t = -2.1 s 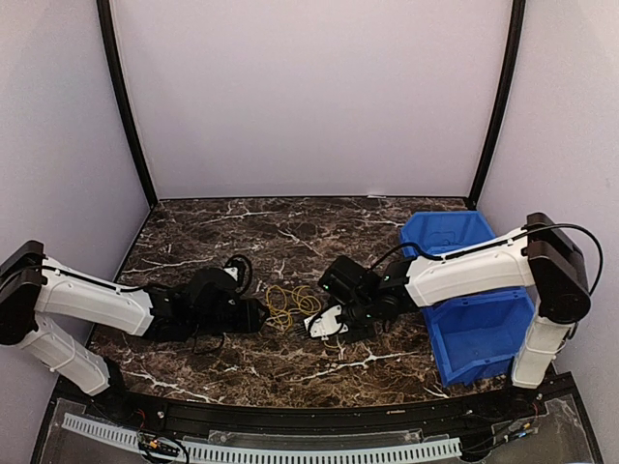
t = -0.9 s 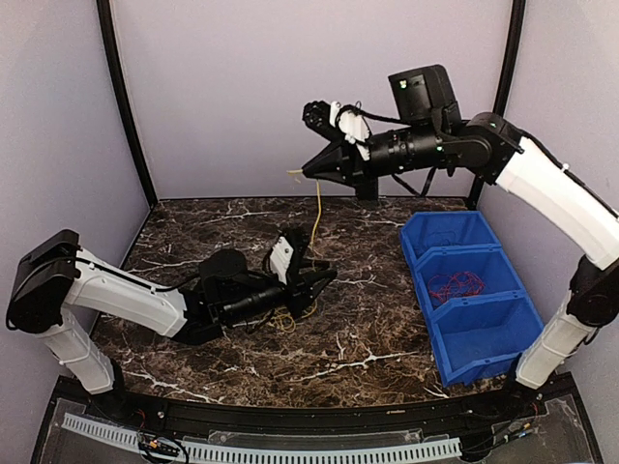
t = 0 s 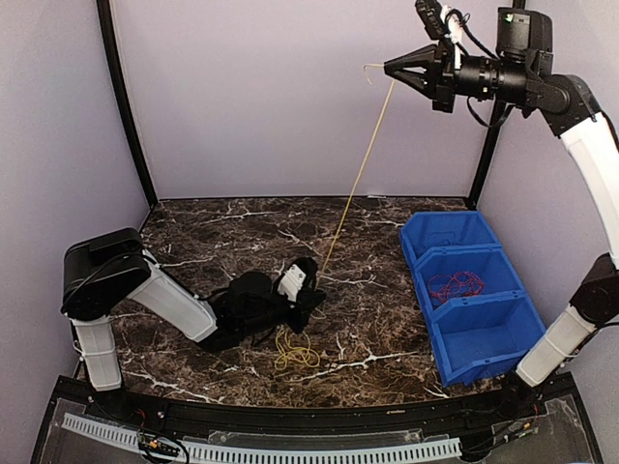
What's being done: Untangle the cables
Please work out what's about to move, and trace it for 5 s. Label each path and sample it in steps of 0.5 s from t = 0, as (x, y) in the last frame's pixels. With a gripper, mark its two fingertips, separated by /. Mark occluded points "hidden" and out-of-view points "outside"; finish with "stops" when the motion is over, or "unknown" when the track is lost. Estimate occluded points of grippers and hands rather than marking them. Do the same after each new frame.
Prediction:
yellow cable: (344, 213) (358, 186) (363, 163) (365, 197) (399, 215) (443, 224) (487, 233) (501, 274) (525, 235) (518, 251) (499, 316)
yellow cable: (295, 352) (300, 344) (288, 339) (291, 331) (292, 328) stops
robot's left gripper: (321, 293)/(324, 296) (299, 314)/(301, 317) (281, 300)/(288, 307) (272, 279)/(289, 289) (260, 272)/(280, 281) (252, 275)/(273, 282) (266, 276)/(286, 283) stops
robot's right gripper: (386, 67)/(386, 67) (420, 11)/(420, 11) (395, 56)/(396, 55) (385, 113)/(385, 113) (422, 109)/(422, 109) (459, 136)/(459, 136) (543, 148)/(543, 148) (535, 222)/(536, 221) (560, 155)/(561, 154) (575, 159)/(575, 159) (520, 248)/(520, 247)

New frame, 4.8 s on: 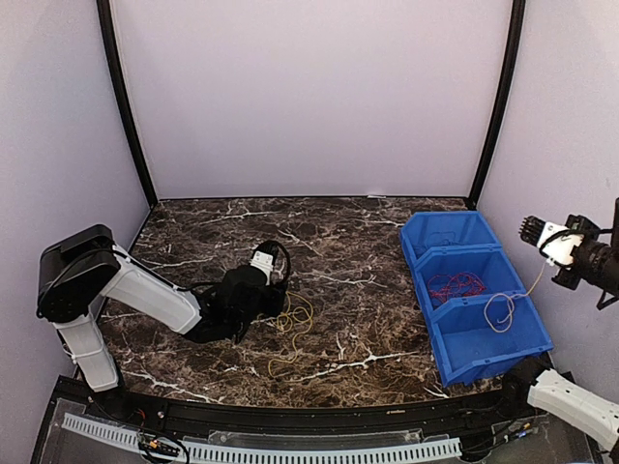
yellow cable: (506, 305) (487, 338) (481, 344) stops
yellow cable: (292, 326) (292, 326) (292, 326) (290, 324) (289, 324) (289, 324) (290, 321) (288, 313) (279, 306) (276, 303) (275, 301)
robot's left gripper: (267, 276)/(287, 283) (268, 280)/(288, 286) (270, 283)/(290, 288) (264, 281)/(282, 285) (256, 303)/(271, 307) (261, 358)/(273, 360) (281, 368)/(282, 368) (279, 323)/(279, 323) (265, 296)/(265, 296) (263, 275)/(263, 276) (263, 268)/(264, 268)
robot's right gripper: (535, 233)/(535, 232) (497, 299)/(497, 298) (480, 339)/(481, 315) (451, 283)/(450, 256) (369, 284)/(368, 262) (344, 290)/(346, 270) (345, 295)/(346, 274) (320, 330)/(312, 299) (285, 305)/(282, 279) (296, 294)/(294, 265) (279, 288)/(279, 276)

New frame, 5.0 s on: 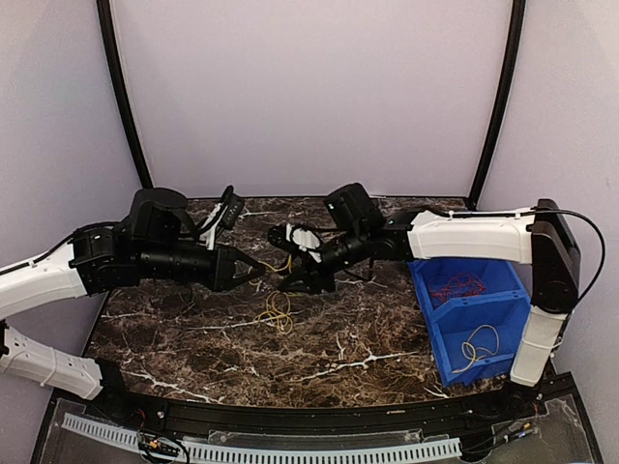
yellow cable: (277, 303) (248, 283) (206, 259) (242, 248) (267, 237) (259, 221) (223, 214) (206, 204) (227, 191) (218, 242) (196, 267)
robot's left gripper: (263, 270)/(264, 270) (207, 181)/(208, 181) (156, 95)/(156, 95) (199, 108)/(200, 107) (218, 91)/(219, 91) (203, 75)/(204, 75) (148, 3)/(148, 3) (151, 2)/(151, 1) (168, 23)/(169, 23) (153, 120)/(154, 120) (101, 162)/(101, 162)
robot's right gripper: (280, 289)/(280, 274) (282, 295)/(282, 291) (283, 301)/(283, 296) (260, 226)/(264, 194) (255, 234)/(255, 233) (255, 263)/(255, 263) (265, 282)/(266, 279) (268, 291)/(269, 283) (265, 305)/(265, 293) (265, 308)/(269, 296) (261, 302)/(265, 289)

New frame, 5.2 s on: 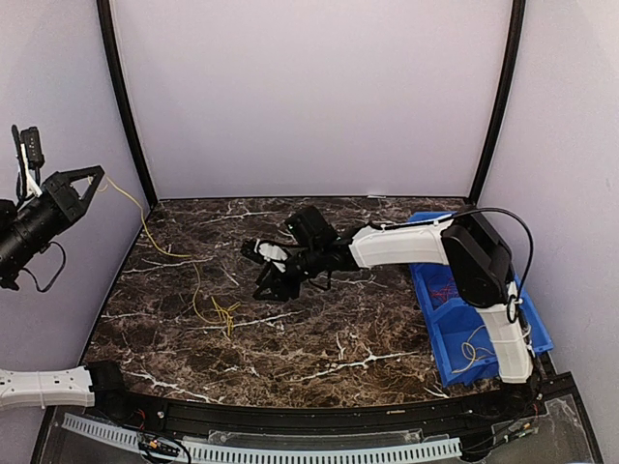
yellow cable: (187, 271) (181, 277) (180, 278) (221, 202) (232, 161) (242, 167) (336, 211) (412, 266) (459, 269) (486, 307) (486, 331)
robot's left gripper: (104, 170)/(105, 170) (104, 181)/(105, 181) (104, 182)/(105, 182) (78, 173)/(78, 172) (60, 160)/(61, 159) (63, 156)/(63, 156) (182, 148)/(183, 148) (311, 170)/(312, 171) (408, 169)/(408, 170) (456, 243)/(456, 243) (453, 280)/(454, 280)
robot's right gripper: (255, 298)/(258, 285) (237, 314)/(237, 294) (231, 312)/(231, 311) (329, 190)/(329, 190) (406, 171)/(407, 170) (418, 177)/(418, 177) (457, 155)/(458, 155) (501, 210)/(502, 210) (531, 213)/(531, 213) (536, 245)/(536, 245) (508, 322)/(508, 314)

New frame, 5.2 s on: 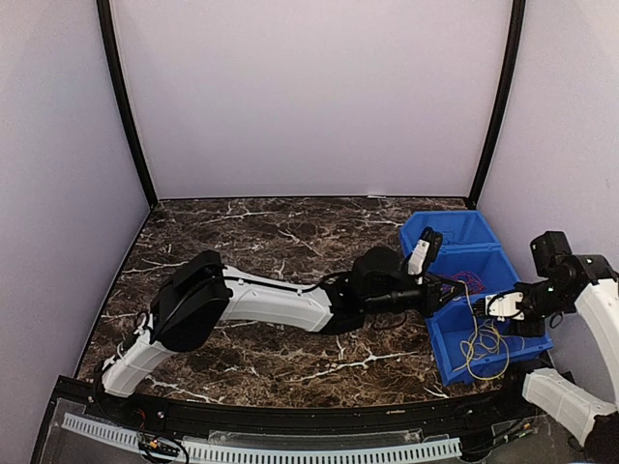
yellow cable: (486, 340) (480, 353) (474, 360) (469, 364) (470, 363) (472, 360) (476, 353) (484, 333) (487, 330) (485, 337) (480, 337)
robot's left gripper: (463, 289)/(463, 289) (466, 318)/(466, 318) (451, 321)/(462, 332) (420, 323)/(429, 344) (416, 374)/(418, 400) (401, 389)/(401, 390) (435, 350)/(436, 350) (469, 252)/(469, 253) (469, 301)/(469, 301) (477, 325)/(480, 332) (463, 315)/(473, 335)
robot's right gripper: (505, 333)/(505, 313) (510, 311)/(510, 281) (504, 325)/(503, 295) (498, 327)/(498, 298) (488, 313)/(489, 286) (487, 309)/(488, 283) (486, 249)/(493, 228) (494, 199)/(508, 181) (493, 200)/(508, 183) (487, 210)/(502, 192) (476, 215)/(490, 198)

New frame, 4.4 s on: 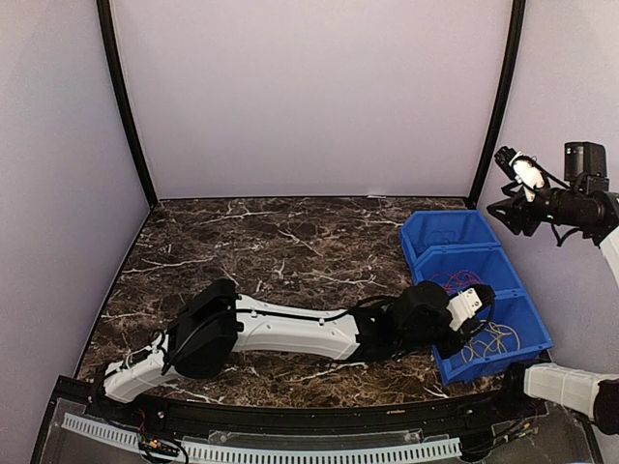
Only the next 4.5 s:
yellow cable: (486, 337) (481, 337) stops
robot's left gripper: (477, 323)/(479, 326) (465, 324)/(474, 341) (451, 298)/(460, 313) (414, 321)/(427, 337) (417, 321)/(427, 330) (421, 333)/(421, 333) (473, 322)/(473, 322) (454, 337)/(457, 340) (429, 324)/(444, 339) (353, 270)/(376, 287)
robot's right gripper: (489, 208)/(504, 190) (479, 213)/(492, 196) (474, 218)/(487, 201) (473, 222)/(485, 204) (472, 222)/(485, 205) (472, 222)/(485, 205) (472, 223)/(484, 205) (472, 225)/(484, 208) (471, 224)/(484, 207) (437, 220)/(458, 195)

